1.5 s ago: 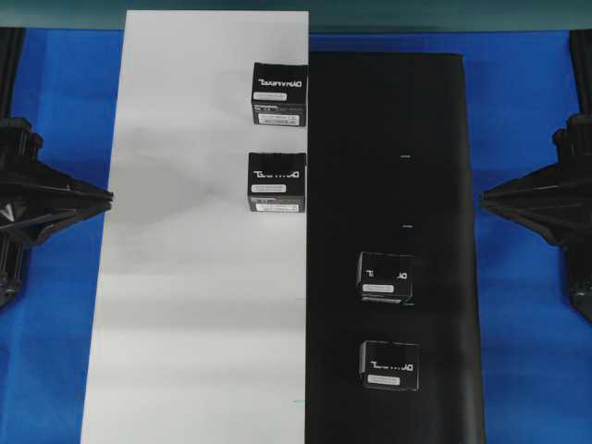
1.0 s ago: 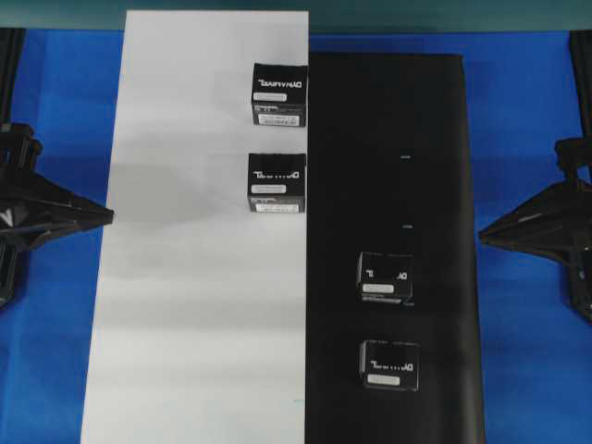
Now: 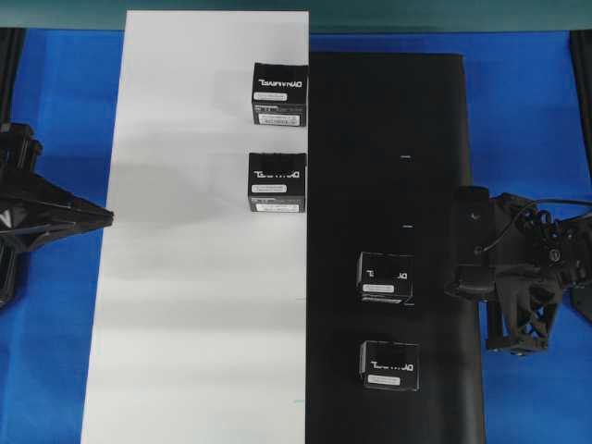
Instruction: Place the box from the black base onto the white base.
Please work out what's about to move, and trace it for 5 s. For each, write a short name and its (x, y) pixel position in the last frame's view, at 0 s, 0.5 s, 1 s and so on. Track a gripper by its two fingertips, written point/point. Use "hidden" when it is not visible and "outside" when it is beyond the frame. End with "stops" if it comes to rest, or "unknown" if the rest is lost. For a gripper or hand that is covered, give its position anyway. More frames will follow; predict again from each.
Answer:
black Dynamixel box: (385, 277) (385, 277) (385, 277) (385, 277) (385, 277) (388, 274) (375, 271) (335, 270) (295, 269) (277, 269) (276, 269)
robot's right gripper: (447, 295)/(447, 289) (433, 315)/(432, 247) (417, 313)/(418, 248) (392, 313)/(395, 250) (380, 313)/(383, 250) (379, 299)/(381, 261) (388, 302)/(389, 263) (351, 310)/(351, 265) (290, 297)/(293, 251) (271, 300)/(274, 256) (271, 298)/(274, 254)

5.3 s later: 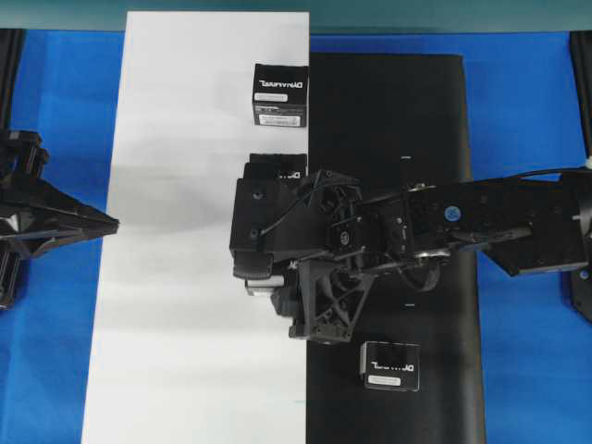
robot's left gripper: (94, 215)/(94, 215) (93, 215)/(93, 215) (94, 219)/(94, 219) (83, 219)/(83, 219) (82, 219)/(82, 219) (83, 219)/(83, 219) (82, 219)/(82, 219) (82, 219)/(82, 219) (78, 216)/(78, 216) (75, 215)/(74, 215) (68, 215)/(68, 215)
robot's right gripper: (271, 303)/(275, 239) (268, 313)/(269, 237) (284, 300)/(287, 220) (341, 296)/(339, 210) (387, 289)/(382, 203) (442, 280)/(433, 195) (483, 284)/(469, 199) (491, 297)/(474, 212) (511, 302)/(491, 221) (515, 300)/(495, 219) (511, 302)/(490, 220)

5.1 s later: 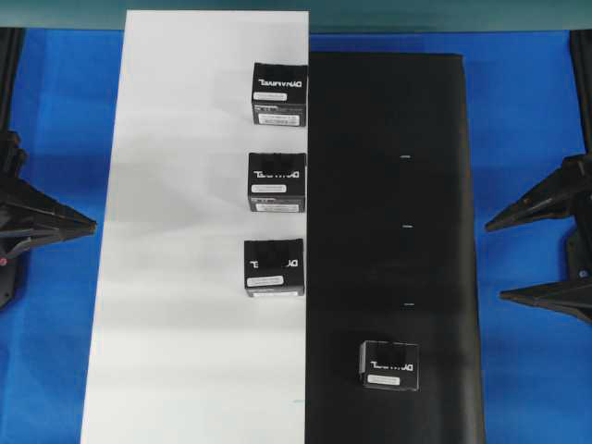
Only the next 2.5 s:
robot's left gripper: (68, 216)/(68, 216) (62, 215)/(62, 215) (56, 213)/(56, 213) (61, 218)/(61, 218) stops
robot's right gripper: (511, 303)/(489, 221) (510, 306)/(489, 224) (510, 308)/(489, 227) (508, 299)/(488, 217) (508, 286)/(491, 201) (509, 289)/(489, 205)

